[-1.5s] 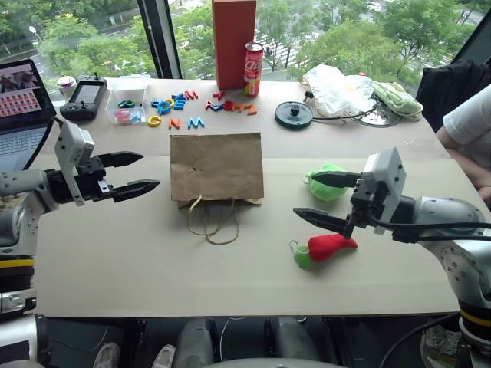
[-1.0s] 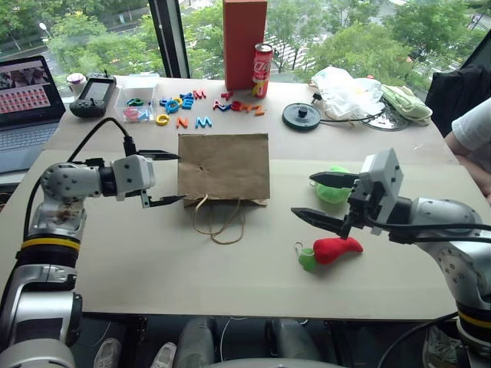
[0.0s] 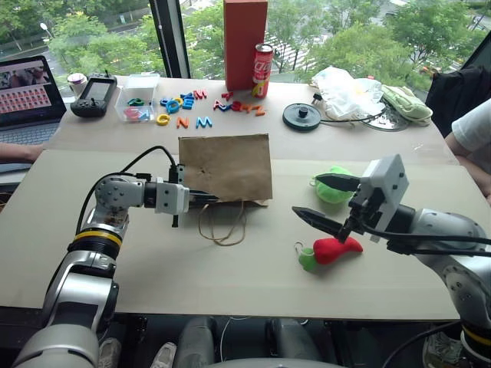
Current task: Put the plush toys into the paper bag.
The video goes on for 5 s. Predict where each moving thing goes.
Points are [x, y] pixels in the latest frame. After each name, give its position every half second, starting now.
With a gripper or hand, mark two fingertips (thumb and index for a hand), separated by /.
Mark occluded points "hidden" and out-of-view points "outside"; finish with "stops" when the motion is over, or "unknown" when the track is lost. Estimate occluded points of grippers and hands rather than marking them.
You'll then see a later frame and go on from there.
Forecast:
brown paper bag: [225, 170] [225, 170] [225, 170] [225, 170] [226, 159] [232, 157] [235, 157] [236, 156] [236, 154] [238, 154] [241, 154]
left gripper: [219, 198]/[217, 202] [218, 197]/[217, 203] [218, 196]/[217, 204] [217, 199]/[216, 202] [216, 158]/[214, 162] [225, 151]/[223, 155] [228, 146]/[226, 150] [228, 138]/[226, 143] [226, 133]/[225, 138] [228, 133]/[226, 138] [230, 129]/[229, 134]
right gripper: [315, 177]/[292, 208] [313, 178]/[290, 209] [311, 180]/[288, 209] [311, 181]/[286, 210] [290, 187]/[268, 218] [263, 178]/[250, 191] [250, 174]/[241, 183] [255, 175]/[246, 185] [265, 164]/[257, 173] [339, 160]/[320, 172] [336, 173]/[319, 186]
human hand: [42, 146]/[46, 148] [41, 146]/[45, 148] [39, 146]/[44, 149] [38, 146]/[43, 149] [36, 150]/[40, 153] [33, 152]/[38, 154] [34, 152]/[38, 154] [34, 153]/[38, 153] [32, 149]/[38, 153] outside outside

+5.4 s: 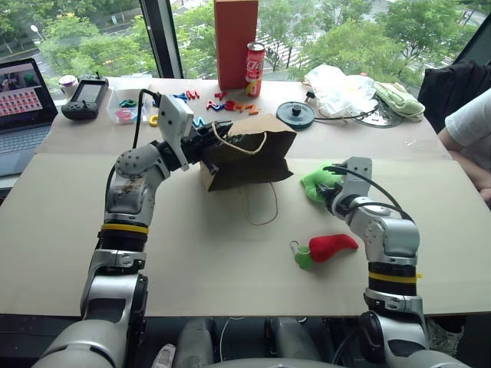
brown paper bag: [246, 152] [248, 150] [250, 149] [252, 149] [254, 148] [255, 147] [255, 148] [286, 146] [285, 152] [273, 159] [271, 161]
green plush toy: [323, 182] [349, 149] [311, 153] [274, 168] [274, 154] [277, 146] [267, 152] [302, 155] [297, 161] [279, 169] [276, 170]
left gripper: [232, 122]/[232, 127] [235, 119]/[234, 123] [239, 120]/[237, 125] [241, 122]/[240, 126] [247, 127]/[246, 131] [251, 129]/[249, 134] [253, 130]/[251, 134] [255, 134]/[253, 139] stops
right gripper: [328, 176]/[318, 186] [349, 148]/[341, 155] [316, 154]/[306, 162] [279, 168]/[270, 174] [274, 152]/[268, 157] [278, 143]/[271, 150] [273, 137]/[257, 146] [334, 166]/[305, 179] [347, 203]/[323, 222] [344, 240]/[330, 264] [331, 245]/[326, 258]

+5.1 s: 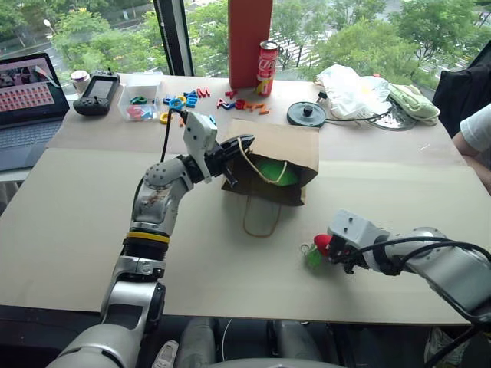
brown paper bag: [272, 161] [271, 160] [274, 159] [273, 160] [276, 161] [270, 156] [270, 156] [270, 156] [269, 155] [268, 153] [268, 151]
green plush toy: [276, 169] [275, 168] [276, 168] [277, 167] [281, 165] [277, 160] [277, 160] [276, 161] [276, 160] [275, 158] [275, 156]
red chili plush toy: [328, 248] [310, 209] [267, 179] [277, 187] [263, 172] [259, 166] [257, 166] [257, 166] [257, 166] [256, 164] [255, 162]
left gripper: [255, 137]/[253, 142] [253, 135]/[252, 140] [256, 136]/[255, 141] [257, 134]/[255, 139] [264, 133]/[262, 138] [267, 137]/[265, 142] [266, 138]/[264, 142] [264, 138]/[263, 143] [261, 136]/[260, 141] [257, 129]/[256, 134] [252, 123]/[252, 127]
right gripper: [328, 245]/[325, 255] [310, 211]/[304, 218] [265, 184]/[258, 191] [274, 191]/[268, 198] [263, 175]/[256, 182] [266, 164]/[257, 173] [271, 169]/[259, 180] [270, 201]/[253, 212] [274, 193]/[264, 203] [283, 166]/[277, 173] [293, 140]/[289, 143]

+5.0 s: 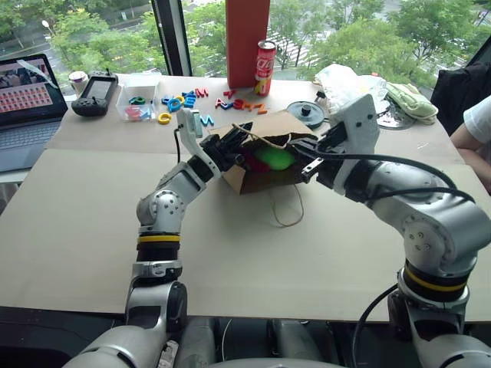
brown paper bag: [268, 151] [265, 153] [266, 153] [265, 153] [275, 152] [275, 173] [278, 174] [280, 173] [282, 172] [281, 170] [280, 169]
green plush toy: [275, 156] [275, 157] [275, 157] [275, 157] [287, 146] [292, 168] [297, 169] [298, 169] [295, 168] hidden hidden
red chili plush toy: [255, 162] [256, 163] [256, 163] [257, 163] [278, 149] [278, 169] [279, 173] [281, 173] [280, 171] hidden hidden
left gripper: [252, 123]/[252, 127] [258, 128]/[257, 133] [259, 130]/[258, 134] [260, 130]/[259, 135] [262, 123]/[261, 128] [256, 137]/[255, 143] [259, 130]/[260, 135] [232, 165]/[244, 174] [231, 177]/[247, 192] [247, 181]/[263, 203] [253, 181]/[267, 189]
right gripper: [293, 140]/[289, 143] [280, 194]/[267, 204] [272, 198]/[262, 208] [272, 197]/[268, 201] [297, 141]/[293, 145] [290, 164]/[285, 168] [305, 139]/[277, 157] [307, 174]/[291, 192] [291, 190]/[285, 196] [273, 176]/[270, 179] [268, 173]/[265, 176]

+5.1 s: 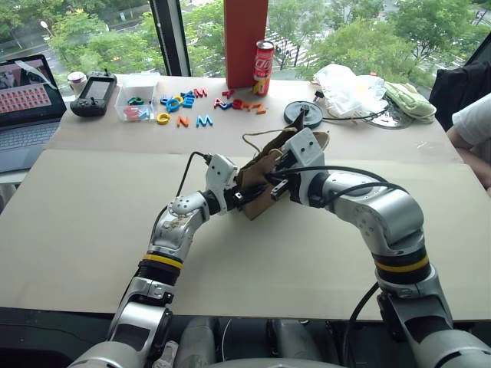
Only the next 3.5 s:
brown paper bag: [279, 169] [277, 163] [271, 165] [251, 190] [260, 217] [259, 217] stops
left gripper: [253, 180]/[268, 185] [257, 175]/[261, 178] [250, 175]/[253, 178] [224, 191]/[226, 194] [233, 209]/[236, 217] [225, 198]/[227, 222] [201, 183]/[200, 200] [183, 174]/[183, 189]
right gripper: [268, 173]/[265, 176] [272, 176]/[268, 179] [295, 176]/[292, 179] [346, 165]/[343, 168] [340, 181]/[338, 184] [341, 188]/[339, 191] [342, 197]/[341, 200] [335, 202]/[333, 204]

